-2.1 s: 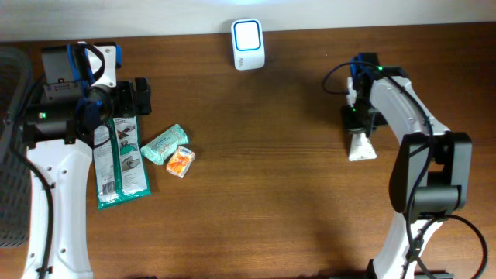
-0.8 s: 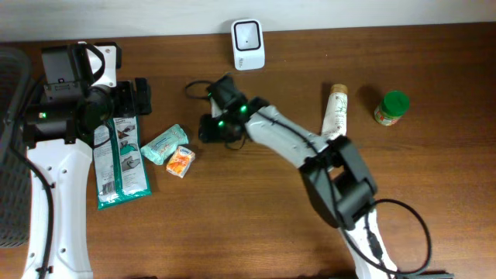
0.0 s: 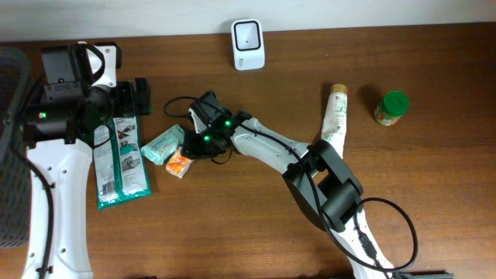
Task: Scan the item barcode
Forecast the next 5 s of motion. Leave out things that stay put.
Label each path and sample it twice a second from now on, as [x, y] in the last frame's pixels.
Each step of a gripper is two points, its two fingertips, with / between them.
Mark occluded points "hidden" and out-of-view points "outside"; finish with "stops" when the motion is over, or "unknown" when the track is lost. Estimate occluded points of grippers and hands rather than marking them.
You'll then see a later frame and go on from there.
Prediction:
small orange packet: [181, 161] [179, 163] [199, 157] [232, 147] [246, 142] [249, 140] [252, 138] [253, 137] [250, 134] [256, 113] [272, 101]
robot's right gripper: [182, 151]/[191, 151] [187, 156]/[187, 156] [232, 128]/[232, 128] [239, 130]/[249, 126] [226, 150]/[230, 150] [236, 139]/[245, 138] [262, 133]/[270, 133] [258, 142]/[266, 142] [259, 142]/[259, 142] [265, 109]/[265, 109] [281, 98]/[281, 98]

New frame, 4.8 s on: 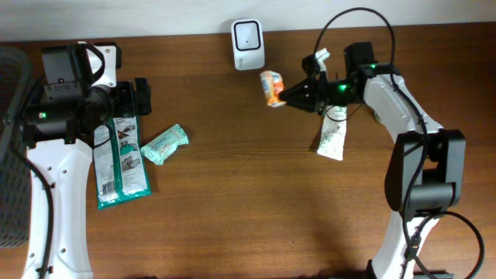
small orange packet: [273, 88] [272, 119] hidden hidden hidden hidden [322, 128] [319, 126] [314, 124] [310, 122] [310, 122]
robot's right gripper: [280, 98]/[280, 98] [279, 124]/[279, 124] [269, 43]/[269, 43] [267, 47]/[267, 47] [268, 45]/[268, 45] [307, 98]/[307, 98] [324, 130]/[339, 132] [276, 97]/[290, 98] [173, 129]/[190, 122] [170, 140]/[187, 132] [180, 137]/[180, 137]

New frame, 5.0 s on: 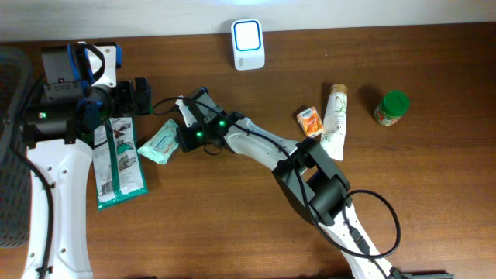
mint green wipes pack: [160, 142] [188, 137] [188, 137] [214, 143] [226, 139] [234, 134] [234, 136] [237, 136] [242, 134] [241, 134] [244, 130]
robot's right gripper: [180, 137]/[180, 137] [234, 128]/[241, 126] [177, 116]/[188, 112] [192, 140]/[202, 138] [238, 124]/[251, 123] [239, 124]/[255, 124] [238, 135]/[243, 135] [246, 126]/[246, 126] [240, 121]/[262, 115] [235, 135]/[257, 133] [241, 134]/[242, 134]

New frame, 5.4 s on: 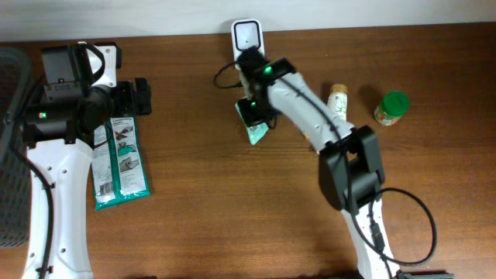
mint green wipes pack: [253, 121] [245, 118] [244, 126] [236, 135] [243, 123] [250, 111] [253, 111] [254, 113] [252, 120] [245, 133] [239, 143]
robot's right gripper: [254, 121]/[255, 121] [263, 120]/[266, 118] [233, 132]/[242, 124] [228, 135]/[228, 134] [258, 104]/[258, 104] [263, 109]/[264, 109] [245, 131]/[250, 125] [238, 119]/[250, 112] [267, 101]/[276, 102] [234, 128]/[242, 124] [251, 116]/[268, 116]

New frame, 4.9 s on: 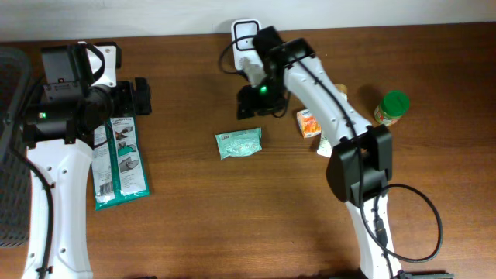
mint green wipes pack: [239, 143] [239, 143] [235, 146] [236, 137] [257, 102] [266, 63] [260, 30] [259, 15] [256, 22] [253, 37] [283, 82]
robot's right gripper: [241, 117]/[258, 115] [247, 131]/[265, 132] [238, 135]/[253, 139] [239, 140]/[240, 140] [272, 87]/[272, 87] [284, 72]/[284, 72] [268, 15]/[269, 15] [259, 22]/[259, 21] [257, 22]/[257, 21] [253, 25]/[253, 24] [301, 91]/[301, 91]

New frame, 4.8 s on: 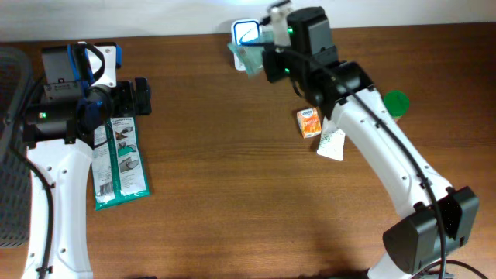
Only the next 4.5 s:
mint green wipes pack: [250, 54] [332, 123] [353, 127] [361, 129] stops
large green and white flat package: [117, 155] [117, 155] [117, 155] [117, 155] [117, 155] [140, 152] [170, 150] [198, 153] stops
robot's left gripper: [104, 90]/[149, 89] [104, 90]/[149, 89] [105, 90]/[149, 89] [132, 128]/[141, 126] [107, 137]/[118, 133] [92, 148]/[105, 144] [161, 137]/[174, 134] [190, 125]/[202, 122] [133, 114]/[157, 109] [100, 119]/[133, 110]
robot's right gripper: [271, 55]/[272, 55] [342, 116]/[346, 117] [341, 108]/[371, 115] [335, 100]/[366, 105] [334, 100]/[366, 105] [334, 102]/[367, 107] [334, 102]/[367, 107] [327, 102]/[359, 107] [249, 119]/[277, 114] [182, 148]/[209, 143]

